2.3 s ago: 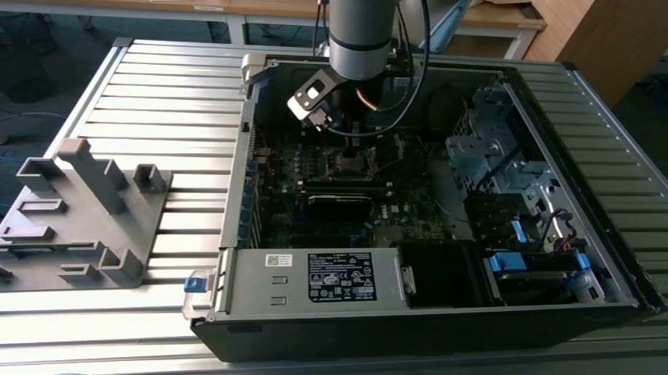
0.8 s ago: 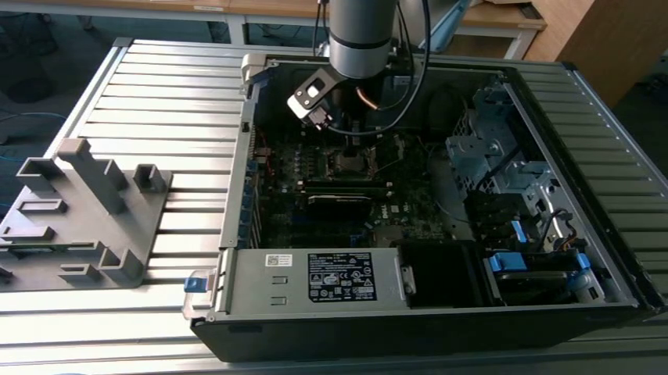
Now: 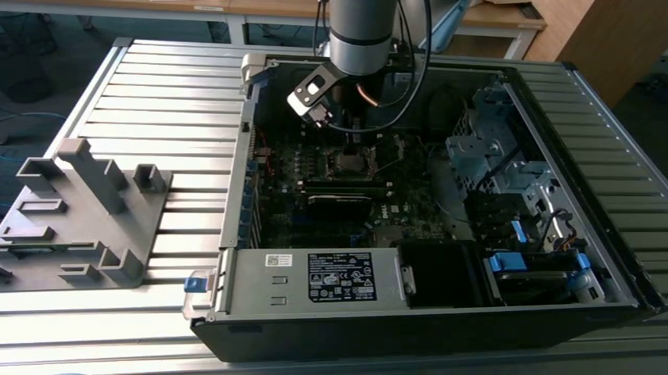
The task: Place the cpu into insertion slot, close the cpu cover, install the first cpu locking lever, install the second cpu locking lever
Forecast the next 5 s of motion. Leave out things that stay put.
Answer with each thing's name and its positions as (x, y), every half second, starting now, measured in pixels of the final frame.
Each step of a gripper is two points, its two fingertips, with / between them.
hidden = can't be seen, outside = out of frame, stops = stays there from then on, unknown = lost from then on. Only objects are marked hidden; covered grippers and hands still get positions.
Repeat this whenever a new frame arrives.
gripper: (350, 155)/(350, 155) (350, 155)/(350, 155) (350, 155)/(350, 155) (351, 153)/(351, 153) (351, 148)/(351, 148) (352, 143)/(352, 143) (353, 140)/(353, 139) (353, 137)/(353, 136) stops

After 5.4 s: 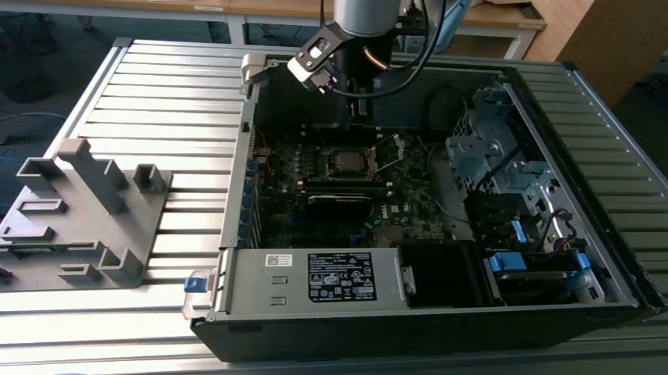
gripper: (355, 134)/(354, 133) (355, 132)/(355, 132) (355, 132)/(355, 131) (355, 129)/(355, 129) (355, 129)/(355, 129) (355, 129)/(355, 129) (361, 130)/(361, 129) (368, 130)/(368, 130) (375, 130)/(375, 130) (381, 131)/(381, 130) (385, 131)/(385, 130)

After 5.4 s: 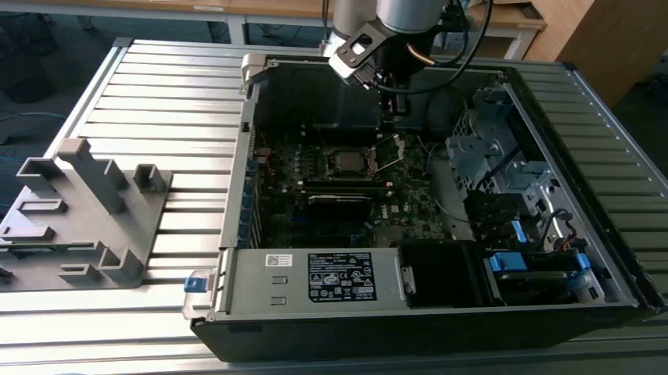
gripper: (385, 131)/(385, 130) (386, 131)/(386, 131) (392, 131)/(391, 131) (400, 132)/(400, 132) (408, 133)/(408, 132) (412, 135)/(412, 134) (414, 136)/(414, 136) (415, 139)/(414, 138) stops

